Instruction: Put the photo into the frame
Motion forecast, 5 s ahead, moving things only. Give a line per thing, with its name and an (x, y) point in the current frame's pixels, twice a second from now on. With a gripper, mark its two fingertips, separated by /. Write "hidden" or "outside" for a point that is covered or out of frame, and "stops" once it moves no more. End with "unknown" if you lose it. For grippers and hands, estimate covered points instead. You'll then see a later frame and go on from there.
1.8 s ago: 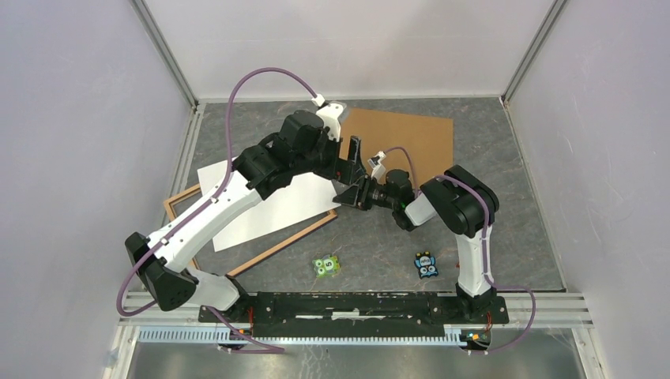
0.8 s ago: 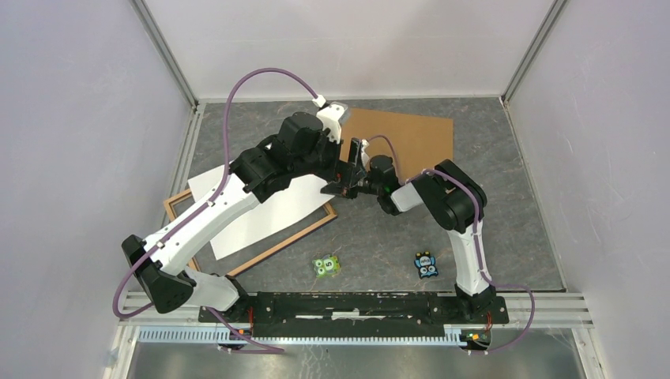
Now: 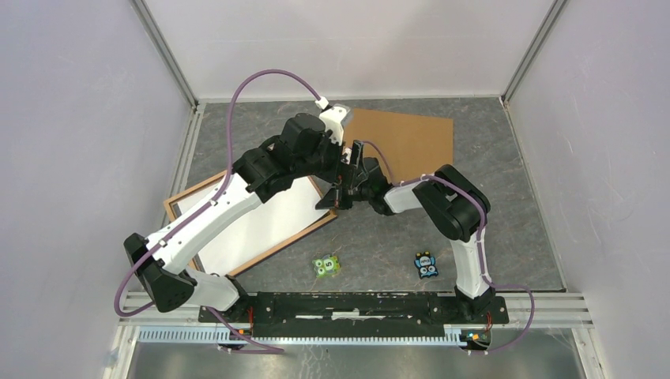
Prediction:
brown backing board: (393, 149) (393, 149) (393, 149) (393, 149) (393, 149) (393, 149) (393, 149) (396, 148) (392, 144) (366, 151) (361, 149)
robot's left gripper: (340, 163)/(367, 175) (342, 165)/(368, 176) (343, 166)/(369, 178) (343, 167)/(370, 178) (336, 166)/(364, 177) (334, 167)/(360, 168) (322, 166)/(346, 161) (332, 167)/(353, 160) (334, 152)/(349, 141) (323, 190)/(337, 177) (316, 190)/(327, 179)
robot's right gripper: (317, 206)/(317, 206) (311, 205)/(311, 205) (312, 208)/(316, 207) (349, 191)/(361, 188) (409, 184)/(437, 180) (442, 179)/(467, 185) (436, 177)/(460, 183) (433, 174)/(454, 179) (435, 173)/(455, 178) (414, 177)/(431, 178) (409, 178)/(425, 179)

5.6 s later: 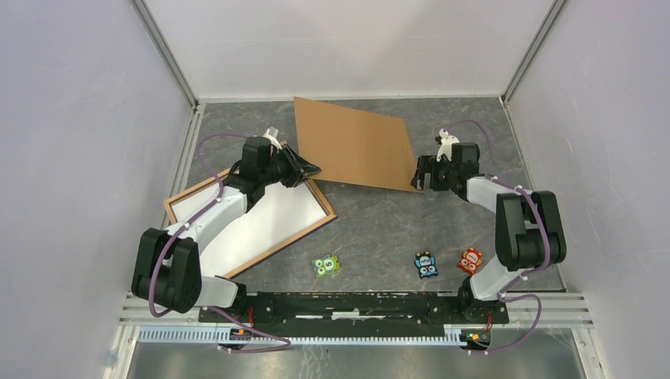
brown backing board: (355, 147) (356, 147) (358, 148) (362, 146) (371, 135) (390, 141) (393, 161) (393, 176) (378, 169) (332, 186) (307, 191)
robot's left gripper: (317, 172)/(320, 169) (316, 173)/(319, 170) (316, 174)/(319, 171) (316, 170)/(319, 167) (261, 123)/(283, 122) (251, 124)/(278, 123) (268, 140)/(295, 142) (308, 157)/(329, 157) (307, 156)/(328, 156) stops
robot's right gripper: (412, 182)/(435, 181) (360, 196)/(383, 174) (354, 188)/(369, 169) (354, 168)/(355, 167) (366, 157)/(366, 157) (393, 110)/(393, 110) (407, 105)/(407, 105) (431, 134)/(431, 134) (426, 128)/(426, 128) (367, 143)/(367, 143) (345, 154)/(345, 154)

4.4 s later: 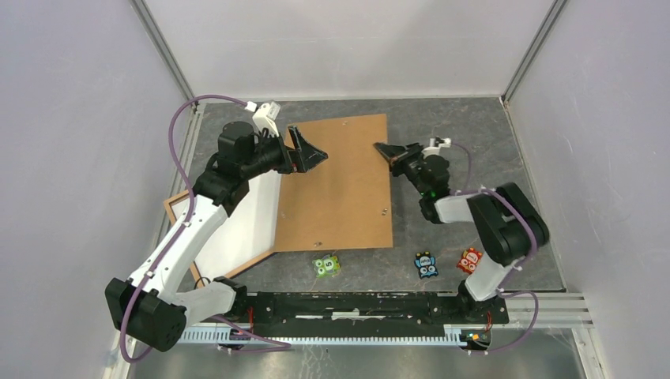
brown backing board: (336, 185) (307, 189) (307, 199) (308, 208) (309, 213) (308, 214) (306, 218) (318, 213) (328, 209) (316, 216) (308, 220)
robot's right gripper: (376, 144)/(376, 144) (345, 151)/(345, 151) (347, 175)/(352, 183) (355, 196)/(377, 190) (367, 154)/(384, 149) (357, 157)/(363, 157) (352, 171)/(353, 172) (373, 174)/(373, 174) (393, 178)/(393, 178) (381, 199)/(383, 201) (369, 208)/(374, 208)

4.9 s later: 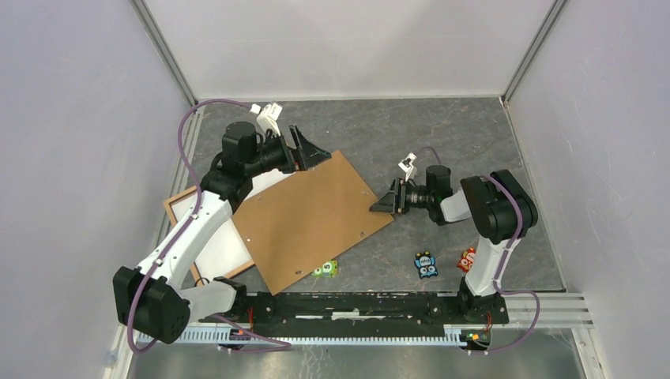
brown backing board: (309, 220) (299, 224) (297, 211) (286, 198) (280, 193) (289, 194) (292, 193) (277, 192) (272, 196) (267, 198) (263, 201)
robot's right gripper: (370, 209)/(376, 209) (366, 214)/(366, 214) (363, 200)/(363, 200) (349, 181)/(349, 181) (338, 178)/(338, 178) (354, 182)/(354, 182) (358, 181)/(358, 181) (341, 176)/(341, 176) (337, 181)/(337, 181) (329, 181)/(329, 181) (323, 184)/(323, 184)

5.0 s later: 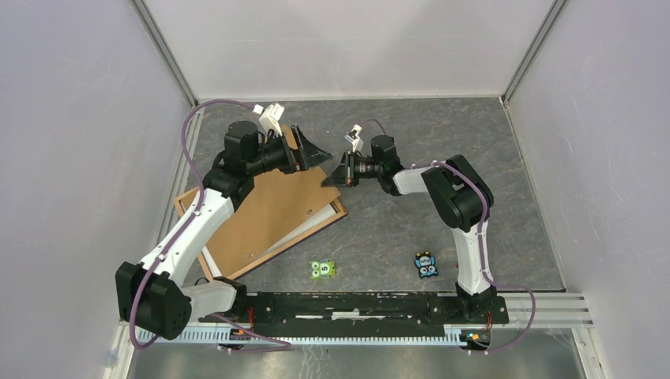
brown backing board: (263, 201) (259, 205) (258, 207) (258, 210) (258, 210) (258, 210) (271, 208) (294, 198) (313, 192) (327, 188) (327, 188)
wooden picture frame: (258, 210) (258, 210) (258, 210) (258, 210) (258, 210) (258, 210) (271, 208) (294, 198) (313, 192) (327, 188) (327, 188)
robot's left gripper: (313, 159)/(330, 155) (313, 158)/(330, 155) (314, 159)/(330, 156) (314, 159)/(331, 155) (315, 158)/(331, 155) (315, 158)/(331, 155) (315, 159)/(332, 155) (325, 175)/(345, 171) (258, 190)/(282, 179) (253, 210)/(267, 204) (255, 215)/(263, 213)
robot's right gripper: (323, 185)/(323, 185) (321, 191)/(321, 191) (321, 196)/(321, 196) (321, 198)/(323, 199) (329, 191)/(339, 187) (328, 198)/(337, 193) (346, 196)/(347, 196) (376, 200)/(377, 200) (398, 203)/(398, 203) (396, 205)/(405, 204) (390, 190)/(407, 185)

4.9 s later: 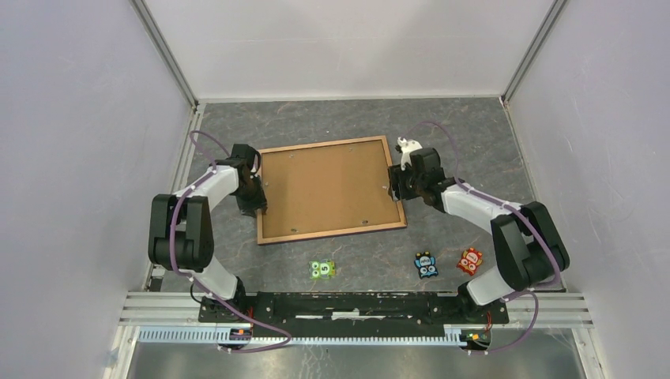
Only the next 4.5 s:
robot's right gripper: (391, 191)/(406, 187) (383, 190)/(400, 181) (388, 187)/(397, 182) (384, 186)/(398, 180) (386, 181)/(394, 178) (389, 182)/(391, 182) (384, 185)/(393, 184) (390, 185)/(393, 184) (379, 183)/(395, 182) (381, 170)/(407, 168)

